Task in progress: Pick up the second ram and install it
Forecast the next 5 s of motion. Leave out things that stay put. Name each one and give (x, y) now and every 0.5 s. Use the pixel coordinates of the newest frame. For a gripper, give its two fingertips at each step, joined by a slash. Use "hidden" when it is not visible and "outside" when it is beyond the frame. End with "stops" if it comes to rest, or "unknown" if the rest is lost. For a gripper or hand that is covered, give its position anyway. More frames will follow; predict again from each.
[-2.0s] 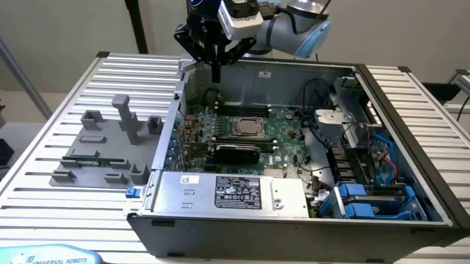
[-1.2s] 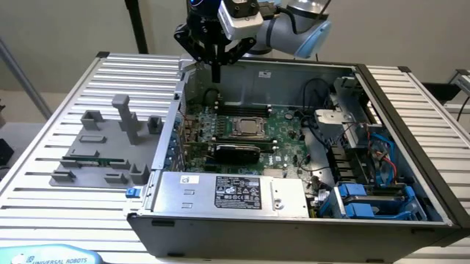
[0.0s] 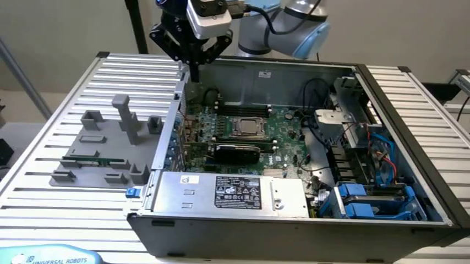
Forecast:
gripper: (197, 80)/(196, 79) (184, 79)/(184, 79) (171, 80)/(171, 80) (158, 80)/(158, 80) (145, 82)/(145, 82) (132, 84)/(132, 84) (119, 86)/(119, 86) (106, 88)/(106, 88) (94, 92)/(94, 92) (83, 95)/(82, 95) (71, 97)/(71, 97)

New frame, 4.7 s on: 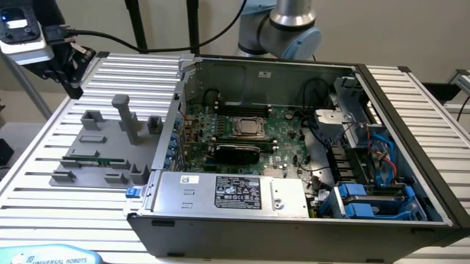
gripper: (78, 96)/(78, 96) (69, 98)/(69, 97) (69, 97)/(69, 97) (69, 97)/(69, 97) (69, 97)/(69, 97) (69, 98)/(69, 98) stops

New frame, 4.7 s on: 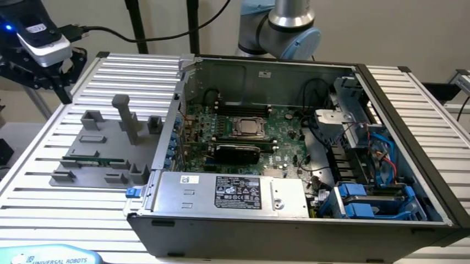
gripper: (69, 101)/(69, 101) (69, 102)/(69, 102) (69, 102)/(69, 103) (69, 103)/(69, 104) (69, 104)/(69, 105) (69, 106)/(69, 106) (70, 107)/(69, 107) (70, 108)/(70, 108) (70, 110)/(70, 110) (71, 112)/(71, 112) (72, 114)/(72, 115)

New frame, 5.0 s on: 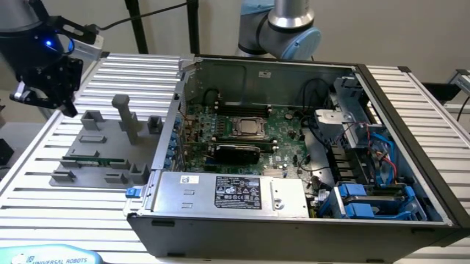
gripper: (72, 114)/(72, 115) (73, 117)/(73, 117) (75, 119)/(75, 119) (77, 121)/(77, 122) (81, 124)/(80, 124) (83, 125)/(83, 125) (83, 126)/(83, 126) (83, 126)/(83, 126) (83, 126)/(83, 126) (84, 125)/(83, 127) (86, 121)/(80, 131)

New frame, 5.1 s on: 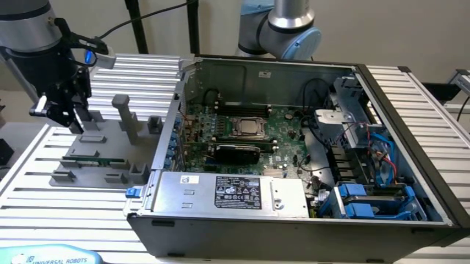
gripper: (87, 122)/(80, 131) (89, 123)/(81, 135) (91, 127)/(83, 139) (92, 131)/(84, 143) (93, 135)/(85, 147) (93, 139)/(86, 151) (95, 142)/(87, 155) (96, 145)/(89, 157) (97, 148)/(91, 160) (99, 151)/(93, 163) (101, 152)/(94, 164)

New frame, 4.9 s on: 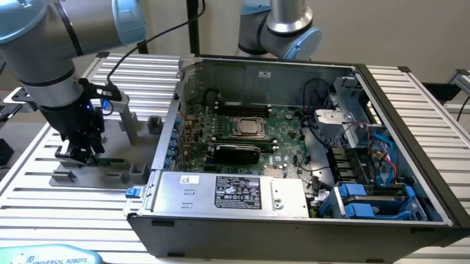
gripper: (101, 152)/(94, 164) (102, 153)/(95, 165) (102, 154)/(96, 166) (103, 156)/(97, 166) (102, 158)/(99, 164) (102, 158)/(99, 164) (101, 158)/(98, 165) (101, 159)/(98, 165) stops

